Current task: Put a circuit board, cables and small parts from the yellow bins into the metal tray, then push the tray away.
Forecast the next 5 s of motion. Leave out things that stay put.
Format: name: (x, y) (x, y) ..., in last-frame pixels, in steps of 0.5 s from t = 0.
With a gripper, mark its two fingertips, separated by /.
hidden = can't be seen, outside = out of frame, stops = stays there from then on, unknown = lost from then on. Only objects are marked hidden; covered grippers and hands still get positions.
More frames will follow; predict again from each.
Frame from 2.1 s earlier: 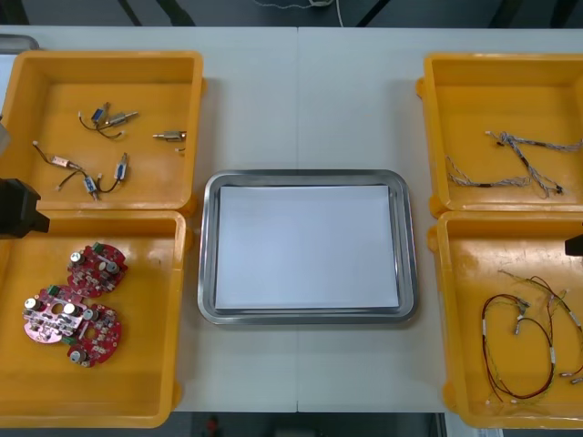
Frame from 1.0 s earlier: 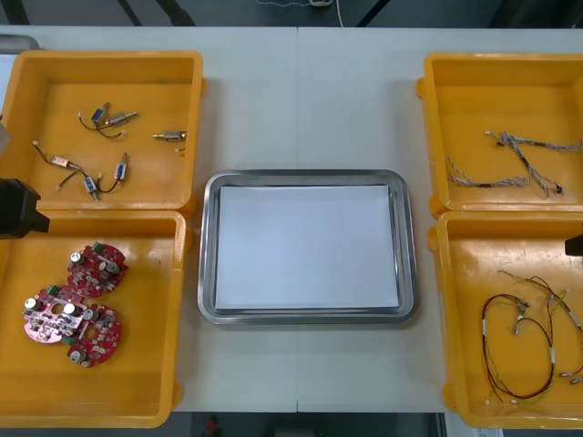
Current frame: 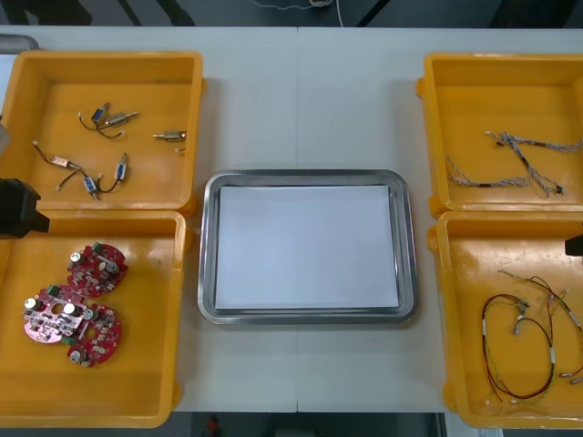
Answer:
left gripper: (18, 234)/(46, 225) (18, 234)/(46, 225) (18, 234)/(46, 225) (18, 234)/(46, 225) (19, 236)/(48, 228) (22, 246)/(54, 240) (24, 256)/(55, 250) (32, 273)/(63, 268) (40, 290)/(71, 285) (46, 301)/(75, 297) (51, 310)/(79, 307)
right gripper: (567, 248)/(581, 253) (567, 248)/(581, 253) (567, 248)/(581, 253) (567, 248)/(581, 253) (568, 254)/(581, 259) (573, 279)/(581, 285) outside outside (570, 331)/(581, 339) (561, 330)/(580, 347) (560, 330)/(577, 347)

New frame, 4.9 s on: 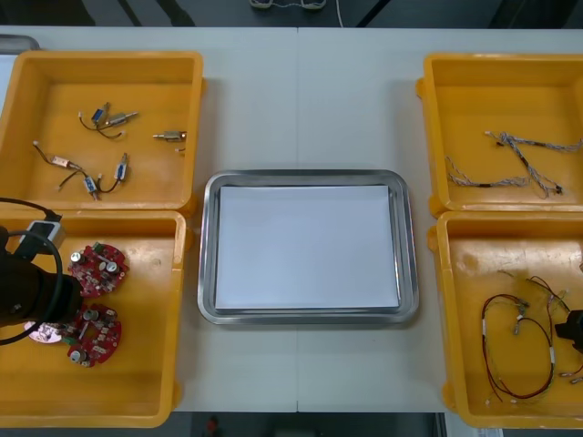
red round circuit board: (54, 314) (54, 314) (54, 314) (52, 316) (45, 319) (23, 322) hidden (60, 269) (120, 265) hidden hidden
red, black and yellow cable: (567, 321) (567, 321) (578, 291) (581, 265) (581, 227) (579, 204) (576, 198) (579, 203) (579, 212) (578, 241) (578, 271)
red, black and yellow cable: (537, 353) (537, 353) (548, 340) (560, 316) (562, 275) (550, 245) (540, 231) (542, 238) (544, 242) (543, 265) (543, 289)
left gripper: (50, 310)/(78, 306) (56, 314)/(83, 310) (61, 320)/(87, 316) (67, 321)/(79, 318) (62, 322)/(71, 320) (35, 323)/(44, 320) (20, 302)/(29, 300) (81, 272)/(90, 270) (151, 268)/(160, 267) (200, 268)/(210, 266) (250, 267)/(259, 265)
right gripper: (558, 330)/(578, 349) (569, 326)/(576, 340) outside outside outside outside outside outside outside outside outside

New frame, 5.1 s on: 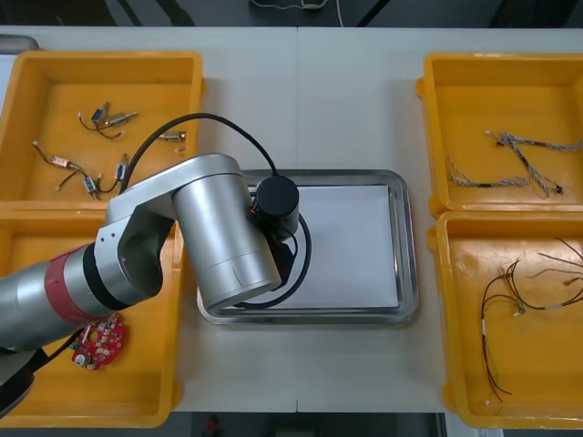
red, black and yellow cable: (578, 277) (569, 288) (563, 297) (568, 296) (580, 276) (581, 209) (580, 226) (568, 238) (513, 243) (446, 245) (398, 244)
left gripper: (260, 267)/(269, 265) (265, 272)/(274, 270) (267, 277)/(280, 274) (261, 279)/(287, 271) (251, 267)/(284, 256) (205, 215)/(246, 202) (114, 162)/(157, 150) (58, 146)/(95, 128) (36, 145)/(69, 123) (28, 149)/(58, 128) (27, 160)/(56, 140)
right gripper: outside outside (566, 308)/(572, 334) (567, 307)/(574, 333) outside outside outside (578, 243)/(581, 250) (530, 243)/(535, 251) (459, 242)/(464, 252) (407, 243)/(410, 255)

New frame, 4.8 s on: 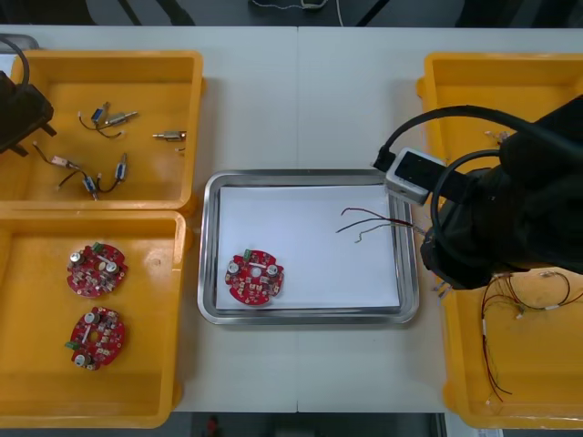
red, black and yellow cable: (414, 242) (373, 248) (362, 260) (351, 272) (343, 282) stops
small silver solenoid with wire: (57, 160) (57, 160) (57, 160) (57, 160) (57, 160) (57, 159) (58, 146) (78, 133) (127, 137) (180, 162) (223, 184)
left gripper: (25, 154)/(54, 134) (30, 168)/(59, 149) (37, 171)/(65, 152) (44, 174)/(72, 155) (51, 175)/(75, 158) (56, 169)/(68, 162) (55, 155)/(68, 150) (73, 141)/(88, 136) (122, 143)/(137, 140) (174, 167)/(188, 165) (217, 189)/(231, 188)
right gripper: (425, 240)/(429, 251) (379, 248)/(382, 259) (369, 255)/(371, 267) (359, 263)/(360, 274) (351, 269)/(352, 281) (351, 265)/(353, 291) (375, 253)/(387, 276) (409, 215)/(432, 234) (456, 162)/(483, 180) (511, 140)/(537, 151) (557, 123)/(580, 129)

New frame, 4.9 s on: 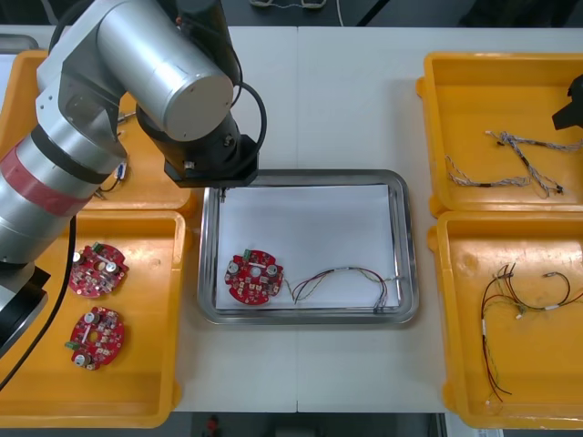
small silver solenoid with wire: (221, 181) (231, 195) (239, 207) (242, 208) stops
left gripper: (215, 187)/(230, 185) (225, 201)/(238, 199) (232, 212)/(246, 211) (230, 214)/(251, 212) (228, 216)/(256, 213) (202, 198)/(237, 192) (158, 170)/(198, 161) (103, 158)/(143, 146) (76, 157)/(114, 146) (68, 163)/(104, 155) (62, 171)/(96, 167)
right gripper: (555, 122)/(580, 128) (567, 127)/(581, 133) (578, 131)/(581, 137) outside outside outside (575, 121)/(581, 127) (562, 126)/(581, 131) (552, 132)/(576, 139) (544, 140)/(567, 149) (537, 146)/(559, 157)

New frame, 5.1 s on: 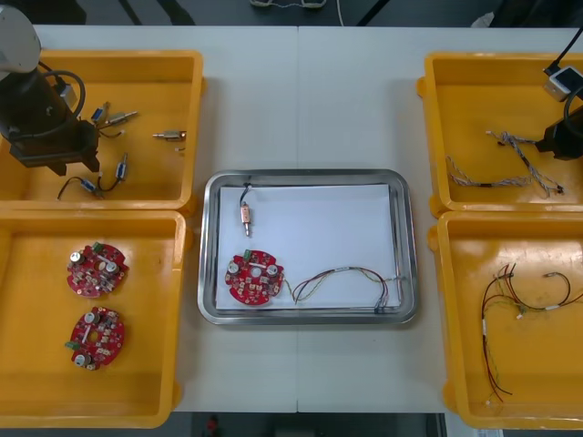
small blue solenoid with wire: (85, 187) (85, 187) (83, 185) (82, 184) (82, 182) (86, 171) (87, 149) (82, 128) (97, 127) (127, 133) (137, 132)
gray twisted cable: (539, 143) (539, 143) (539, 143) (535, 140) (528, 139) stops
left gripper: (62, 174)/(96, 170) (69, 177)/(102, 172) (69, 187)/(98, 185) (75, 185)/(93, 186) (78, 182)/(92, 185) (83, 171)/(97, 174) (83, 148)/(97, 152) (79, 127)/(94, 131) (95, 129)/(111, 130) (125, 136)/(140, 136) (134, 134)/(150, 134)
right gripper: (537, 146)/(559, 157) (537, 154)/(557, 165) (537, 150)/(555, 163) (539, 144)/(551, 156) (541, 134)/(555, 150) (550, 118)/(572, 136) (554, 120)/(579, 134) (554, 125)/(581, 131) (557, 122)/(581, 127) (557, 125)/(581, 130) (553, 140)/(577, 148)

